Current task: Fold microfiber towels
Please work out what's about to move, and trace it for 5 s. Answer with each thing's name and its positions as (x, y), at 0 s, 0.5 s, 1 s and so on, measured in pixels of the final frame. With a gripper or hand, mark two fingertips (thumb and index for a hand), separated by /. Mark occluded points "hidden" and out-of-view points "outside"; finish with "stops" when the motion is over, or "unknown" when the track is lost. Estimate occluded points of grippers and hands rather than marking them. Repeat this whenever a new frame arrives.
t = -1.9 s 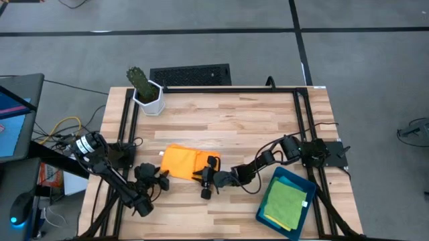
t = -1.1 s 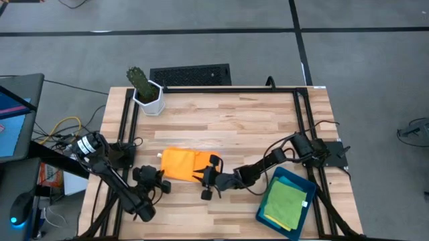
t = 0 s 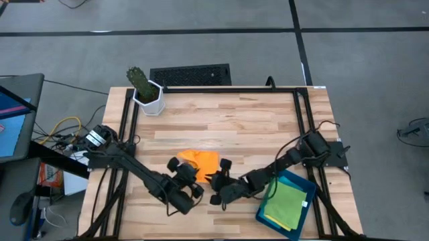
orange microfiber towel: (199, 166) (203, 167) (205, 167) (207, 168) stops
robot's left gripper: (196, 169)/(196, 169) (205, 178)/(205, 178) (209, 181)/(210, 181) (213, 181)/(213, 182) (215, 178)/(219, 185) (222, 176)/(226, 186) (210, 169)/(214, 180) (178, 168)/(184, 175) (188, 167)/(189, 169) (206, 160)/(207, 161) (203, 164)/(203, 164)
robot's right gripper: (203, 177)/(204, 175) (212, 178)/(213, 175) (216, 177)/(216, 174) (216, 178)/(217, 175) (219, 178)/(220, 176) (223, 177)/(224, 174) (222, 178)/(223, 175) (215, 174)/(216, 171) (216, 175)/(217, 172) (216, 176)/(217, 173) (206, 173)/(207, 170)

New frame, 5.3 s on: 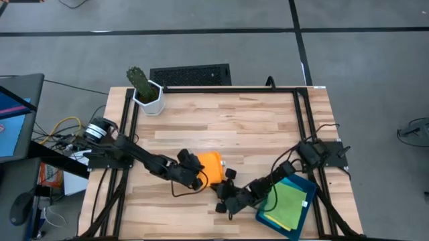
orange microfiber towel: (209, 169) (208, 169) (207, 168) (208, 168) (214, 169) (233, 178) (251, 187) (270, 196) (277, 200) (282, 204) (287, 207)
robot's right gripper: (209, 186)/(210, 183) (213, 178)/(214, 175) (214, 154)/(220, 146) (214, 161)/(220, 154) (220, 163)/(220, 162) (232, 171)/(232, 171) (256, 183)/(256, 182) (274, 191)/(274, 191) (292, 206)/(292, 206) (297, 208)/(297, 208) (299, 209)/(302, 206)

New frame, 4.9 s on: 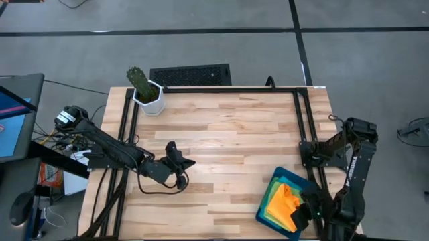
robot's left gripper: (196, 162)/(196, 162) (195, 162)/(195, 162) (194, 162)/(194, 162) (194, 162)/(194, 162) (193, 162)/(193, 162) (193, 162)/(193, 162) (193, 162)/(193, 162) (193, 162)/(193, 162) (193, 162)/(193, 162) (195, 161)/(195, 161) (163, 122)/(163, 122)
robot's right gripper: (296, 208)/(298, 207) (301, 194)/(307, 190) (279, 205)/(281, 203) (275, 197)/(276, 197) (279, 201)/(280, 200) (280, 207)/(281, 204) (270, 214)/(271, 211) (280, 199)/(282, 197) (275, 190)/(277, 188) (270, 181)/(272, 179) (294, 106)/(296, 103)

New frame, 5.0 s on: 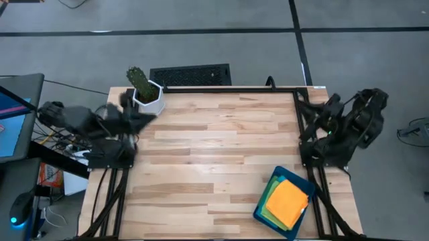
human hand: outside outside outside outside outside outside outside outside outside (2, 215)/(19, 210) (15, 202)/(29, 202)
robot's left gripper: (163, 122)/(163, 122) (149, 158)/(149, 158) (155, 154)/(155, 154) (168, 148)/(168, 148) (165, 146)/(165, 146) (165, 144)/(165, 144) (173, 139)/(173, 139) (168, 139)/(168, 139) (168, 141)/(168, 141) stops
robot's right gripper: (294, 106)/(296, 103) (272, 141)/(273, 140) (255, 132)/(255, 130) (265, 125)/(265, 124) (269, 123)/(269, 122) (268, 125)/(268, 123) stops

